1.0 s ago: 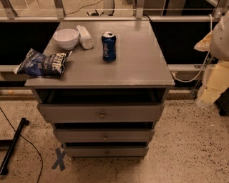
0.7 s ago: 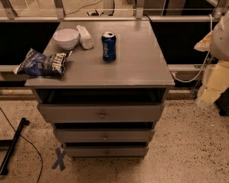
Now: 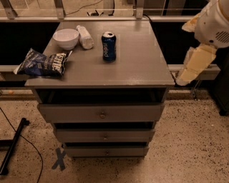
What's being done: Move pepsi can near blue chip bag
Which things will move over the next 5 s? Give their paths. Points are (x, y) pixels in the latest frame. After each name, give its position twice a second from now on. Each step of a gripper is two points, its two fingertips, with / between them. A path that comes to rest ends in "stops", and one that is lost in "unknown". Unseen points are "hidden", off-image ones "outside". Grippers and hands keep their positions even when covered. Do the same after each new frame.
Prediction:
blue Pepsi can: (109, 47) (109, 47) (109, 47) (109, 47) (109, 47) (109, 47) (109, 47) (109, 47) (109, 46) (106, 45) (95, 46)
robot gripper: (180, 83)/(183, 28) (158, 60)/(166, 8) (144, 51)/(155, 3) (133, 50)/(147, 4) (121, 49)/(138, 10) (108, 48)/(128, 19) (96, 51)/(117, 26) (94, 51)/(112, 30) (98, 43)/(103, 34) (95, 41)/(101, 32) (84, 42)/(90, 32)

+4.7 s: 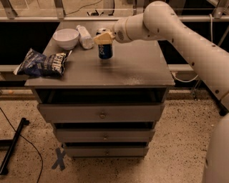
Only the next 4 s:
blue Pepsi can: (104, 44) (90, 48) (74, 51) (73, 53) (75, 55) (77, 58) (76, 61) stops
robot gripper: (94, 40)/(100, 31) (79, 43)/(85, 33) (62, 48)/(70, 36) (61, 52)/(70, 37) (64, 53)/(72, 39) (65, 55)/(75, 40) (63, 60)/(81, 36) (67, 58)/(89, 25) (74, 40)/(100, 1)

